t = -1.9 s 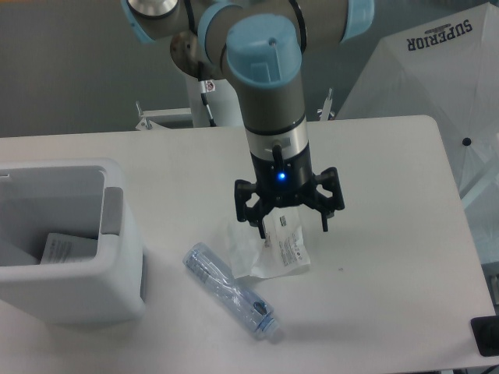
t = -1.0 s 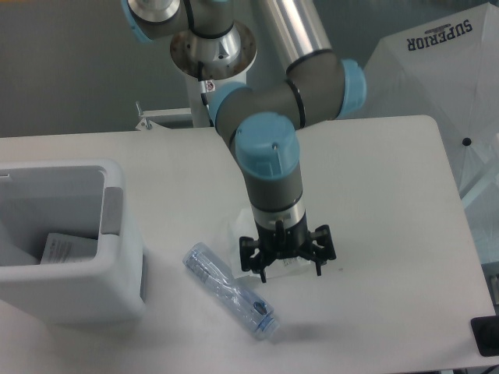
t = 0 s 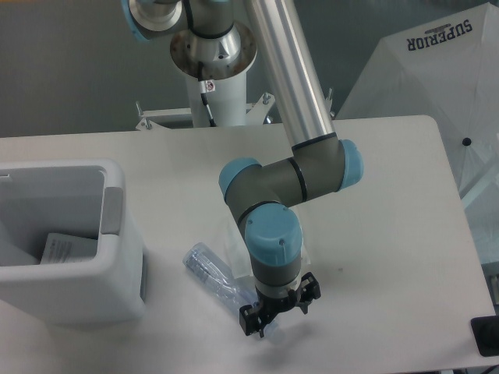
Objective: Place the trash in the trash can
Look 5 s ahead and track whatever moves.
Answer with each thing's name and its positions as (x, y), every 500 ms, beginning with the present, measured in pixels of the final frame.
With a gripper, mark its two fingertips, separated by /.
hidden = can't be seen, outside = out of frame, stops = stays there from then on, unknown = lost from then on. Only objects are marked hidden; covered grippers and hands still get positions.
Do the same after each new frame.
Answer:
clear plastic bottle: (230, 291) (230, 291) (230, 291) (230, 291) (230, 291) (231, 290) (231, 290) (238, 290) (214, 276) (146, 244) (77, 212)
gripper: (302, 311)/(262, 333) (297, 317)/(258, 339) (294, 324)/(260, 345) (291, 329)/(266, 344) (285, 330)/(264, 342) (285, 327)/(264, 339) (278, 331)/(266, 339) (290, 343)/(276, 352) (304, 307)/(283, 316) (230, 260)/(203, 266) (92, 250)/(62, 251)

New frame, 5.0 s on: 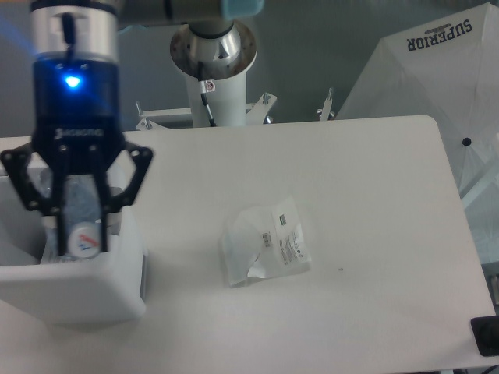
clear plastic bottle: (77, 212) (51, 223) (40, 228) (44, 230) stops
gripper: (92, 250)/(62, 251) (44, 264)/(16, 264) (51, 268)/(3, 266) (133, 251)/(55, 255) (287, 240)/(230, 256) (309, 258)/(262, 266) (294, 262)/(252, 266) (281, 267)/(240, 268) (262, 270)/(261, 270) (261, 270)/(261, 270) (272, 267)/(272, 267)

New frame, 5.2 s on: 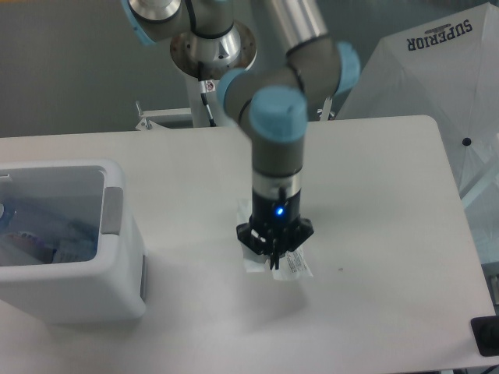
white plastic wrapper: (272, 240) (238, 204) (168, 148) (87, 157) (38, 175) (33, 198) (34, 207) (35, 205) (38, 203) (39, 199) (40, 192)
gripper: (275, 265)/(275, 265) (247, 227)/(247, 227) (178, 159)/(178, 159) (70, 134)/(70, 134) (11, 171)/(11, 171) (11, 187)/(11, 187) (4, 200)/(4, 200) outside outside outside outside

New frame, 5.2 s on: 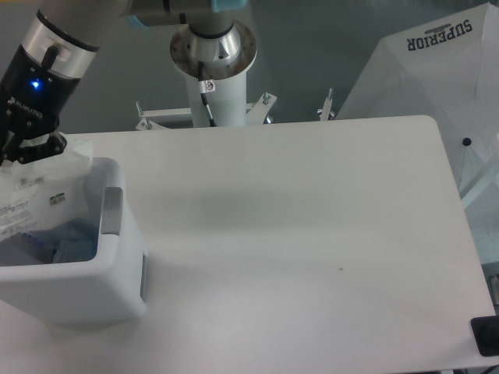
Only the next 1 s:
white plastic wrapper: (41, 189) (47, 217) (52, 240)
gripper: outside outside (50, 225)/outside

